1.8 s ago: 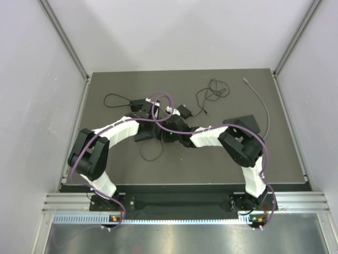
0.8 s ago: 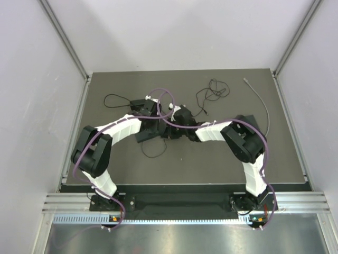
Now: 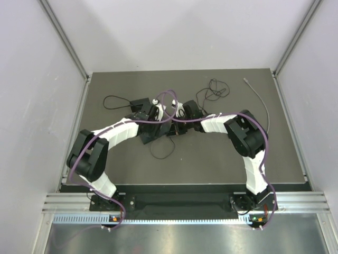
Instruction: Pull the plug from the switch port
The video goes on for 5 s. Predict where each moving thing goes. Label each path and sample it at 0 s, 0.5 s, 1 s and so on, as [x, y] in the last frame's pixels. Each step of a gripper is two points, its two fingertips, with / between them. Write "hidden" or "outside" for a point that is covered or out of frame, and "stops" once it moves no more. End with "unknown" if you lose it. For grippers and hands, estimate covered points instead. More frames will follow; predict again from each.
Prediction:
robot's left gripper: [150, 133]/[157, 136] [152, 132]/[159, 135] [156, 130]/[162, 132] [156, 129]/[162, 131] [146, 137]/[153, 138] [137, 131]/[145, 131] [127, 132]/[134, 130] [132, 129]/[137, 127] [140, 118]/[140, 118] [139, 122]/[139, 122] [144, 143]/[144, 143]
robot's right gripper: [168, 135]/[168, 135] [167, 135]/[167, 135] [168, 135]/[168, 135] [172, 138]/[172, 138] [182, 135]/[182, 135] [188, 129]/[194, 128] [177, 114]/[185, 113] [172, 118]/[174, 118] [171, 131]/[172, 131] [170, 129]/[170, 129] [159, 122]/[159, 122]

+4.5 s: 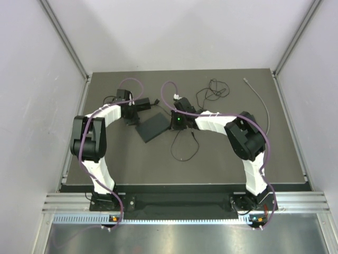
black network switch: [154, 128] [150, 132] [150, 132] [150, 132] [150, 133] [150, 134] [148, 134] [146, 135] stops
robot's left gripper: [139, 124]/[139, 124] [145, 144]/[145, 144] [141, 125]/[142, 125] [142, 113]/[142, 113] [136, 119]/[136, 119] [136, 127]/[136, 127] [129, 138]/[129, 138] [130, 128]/[132, 128] [154, 129]/[159, 128] [174, 139]/[181, 138] [175, 117]/[175, 117]
robot's right gripper: [169, 129]/[170, 129] [157, 122]/[157, 122] [162, 122]/[162, 122] [166, 140]/[166, 140] [164, 142]/[165, 142] [163, 143]/[164, 143] [161, 135]/[162, 135] [164, 116]/[175, 113] [177, 118]/[188, 117] [197, 117]/[209, 118] [201, 117]/[212, 118]

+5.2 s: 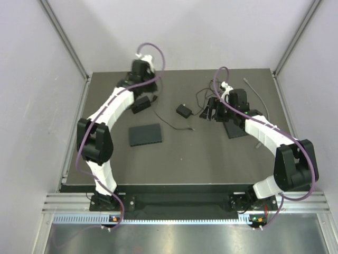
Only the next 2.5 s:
robot's left gripper: [156, 88]/[156, 88] [132, 82]/[132, 82] [122, 94]/[126, 93] [117, 97]/[132, 92] [136, 105]/[151, 100] [149, 138]/[162, 137]
robot's right gripper: [201, 116]/[212, 117] [201, 116]/[212, 117] [200, 116]/[212, 117] [207, 116]/[220, 117] [211, 125]/[226, 125] [208, 136]/[225, 136]

